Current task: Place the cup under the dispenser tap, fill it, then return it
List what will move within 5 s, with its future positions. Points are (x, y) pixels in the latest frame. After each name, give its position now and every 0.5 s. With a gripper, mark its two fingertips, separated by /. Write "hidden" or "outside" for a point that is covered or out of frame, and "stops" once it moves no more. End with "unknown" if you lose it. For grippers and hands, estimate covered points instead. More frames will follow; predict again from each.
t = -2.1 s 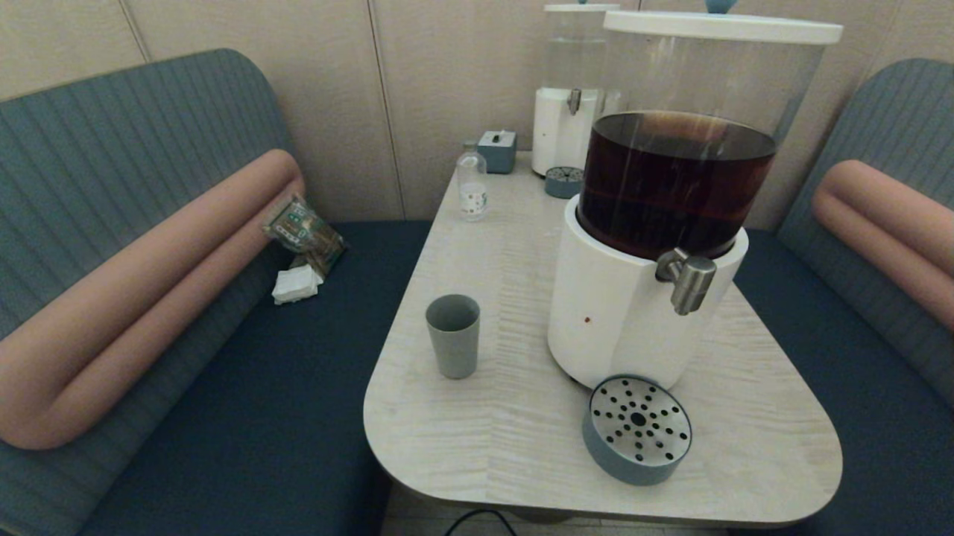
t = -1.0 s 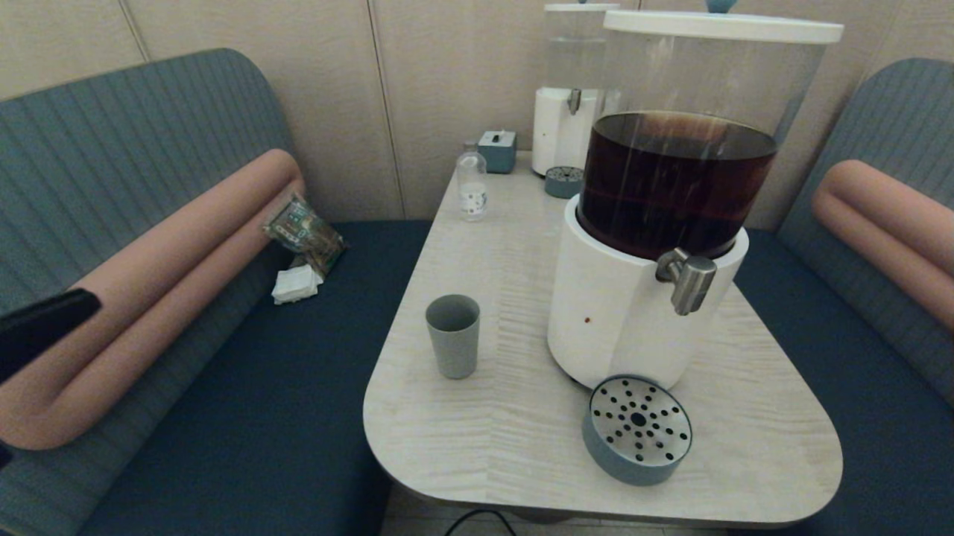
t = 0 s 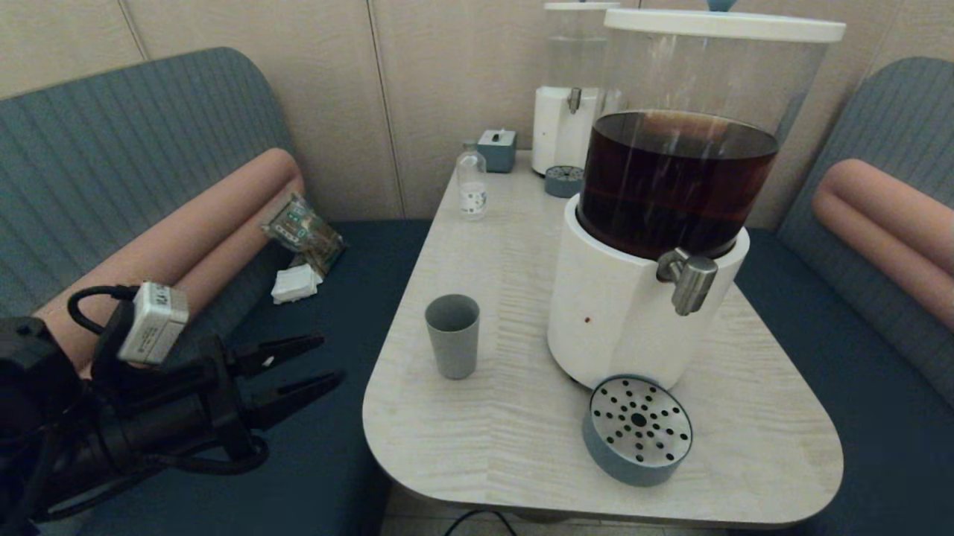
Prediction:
robot's left gripper: (318, 335)/(337, 366) (337, 350)/(363, 392) (361, 340)/(386, 383) (365, 333)/(396, 370) (395, 324)/(421, 366) (404, 304)/(431, 345) stops

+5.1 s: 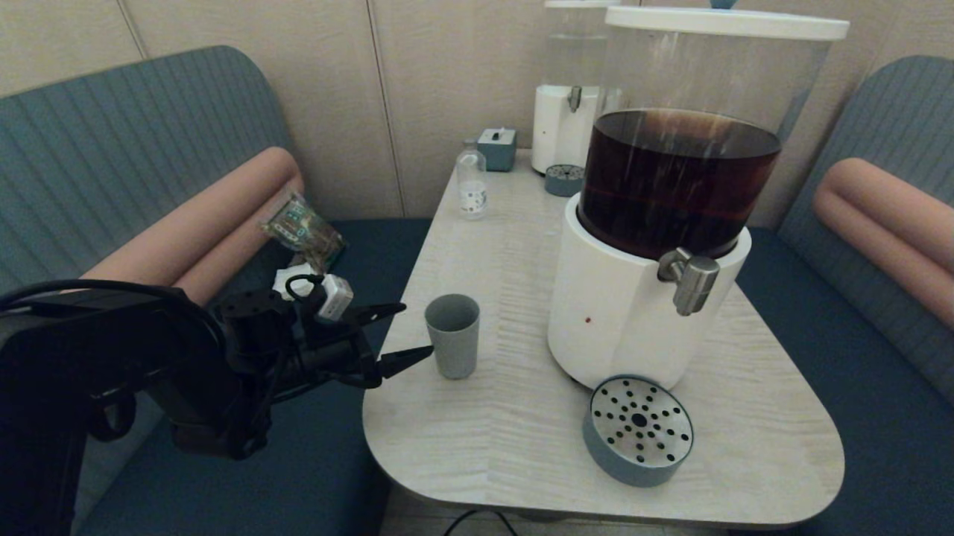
robot's left gripper: (402, 303)/(429, 344) (407, 298)/(434, 338) (414, 315)/(439, 356) (428, 316)/(453, 360) (442, 306)/(467, 349) (447, 302)/(471, 344) (450, 293)/(474, 335) (458, 291)/(483, 333) (462, 295)/(482, 328) (465, 301)/(480, 326) (466, 305)/(481, 330)

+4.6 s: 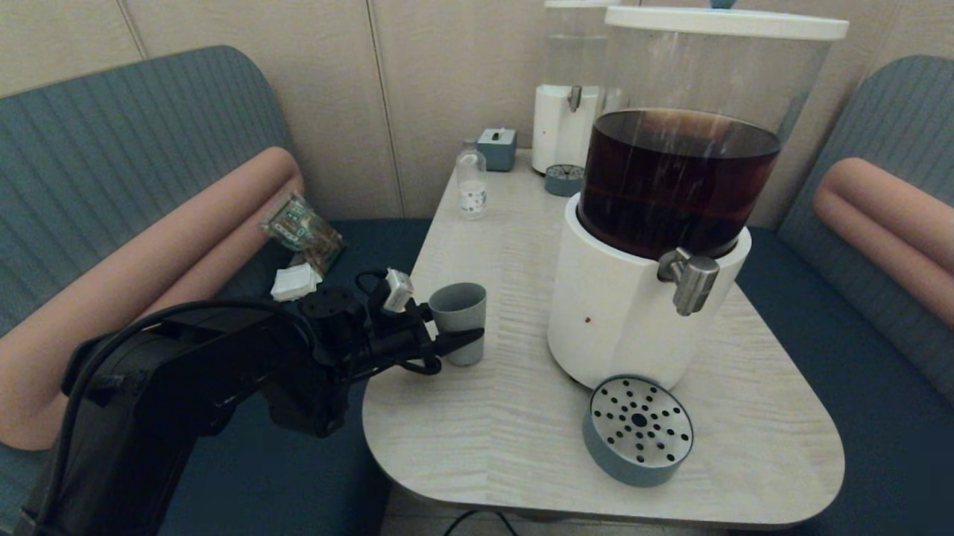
grey cup: (459, 323) (464, 329) (508, 335) (555, 343) (596, 355) (616, 367) (628, 374) (637, 379) (643, 381) (649, 383) (656, 386)
robot's left gripper: (465, 301)/(480, 326) (468, 307)/(484, 332) (513, 302)/(533, 336) (561, 317)/(585, 355) (602, 323)/(629, 361) (616, 335)/(644, 372) (628, 342)/(655, 380) (637, 347)/(665, 385) (642, 350)/(670, 388) (642, 352)/(671, 392) (638, 350)/(680, 406)

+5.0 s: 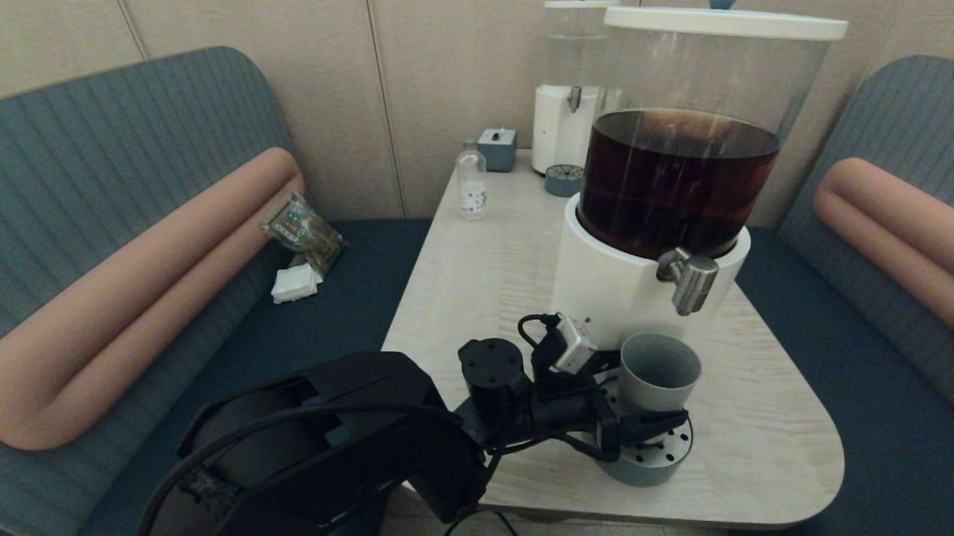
robot's left gripper: (638, 350)/(680, 406) (633, 356)/(679, 418) (629, 361)/(676, 426) (619, 363)/(666, 429) (606, 360)/(653, 424) (584, 359)/(629, 419) (552, 362)/(590, 412) (468, 307)/(469, 307) (314, 235)/(315, 235) (97, 201)/(98, 201) outside

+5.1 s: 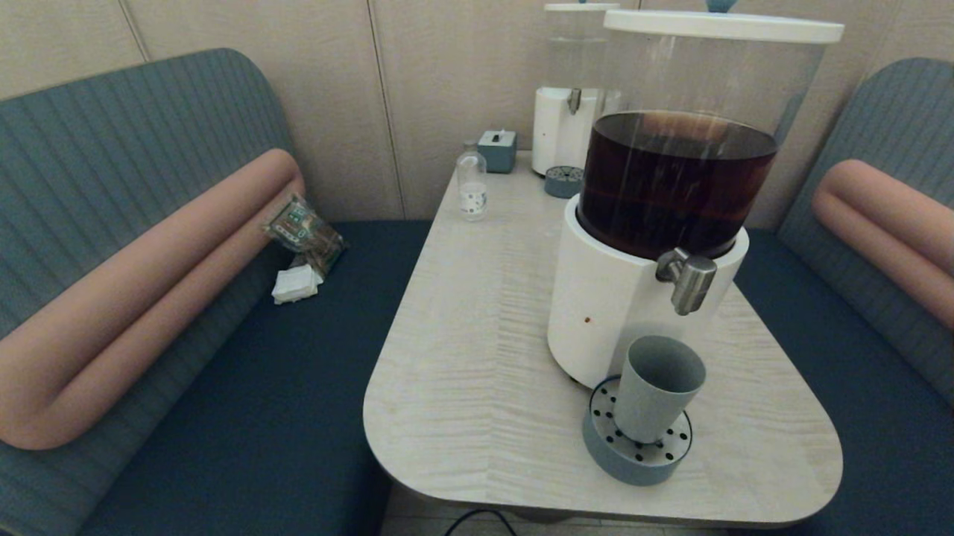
robot's right gripper: outside outside outside outside outside outside outside outside outside (893, 305)/(893, 304) (787, 232)/(789, 232)

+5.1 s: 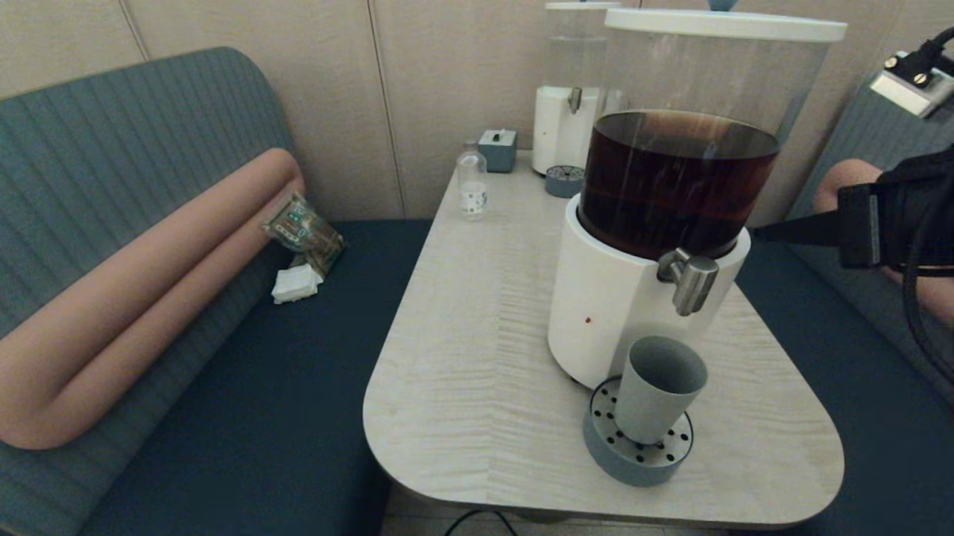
robot's right gripper: (768, 234)/(769, 234) (739, 242)/(741, 242) (718, 249)/(720, 249) (713, 252)/(714, 251) (707, 259)/(709, 258) (698, 257)/(699, 257) (680, 250)/(681, 249) (674, 255)/(676, 254) (677, 257)/(678, 256) (697, 240)/(699, 240) (825, 232)/(827, 231)

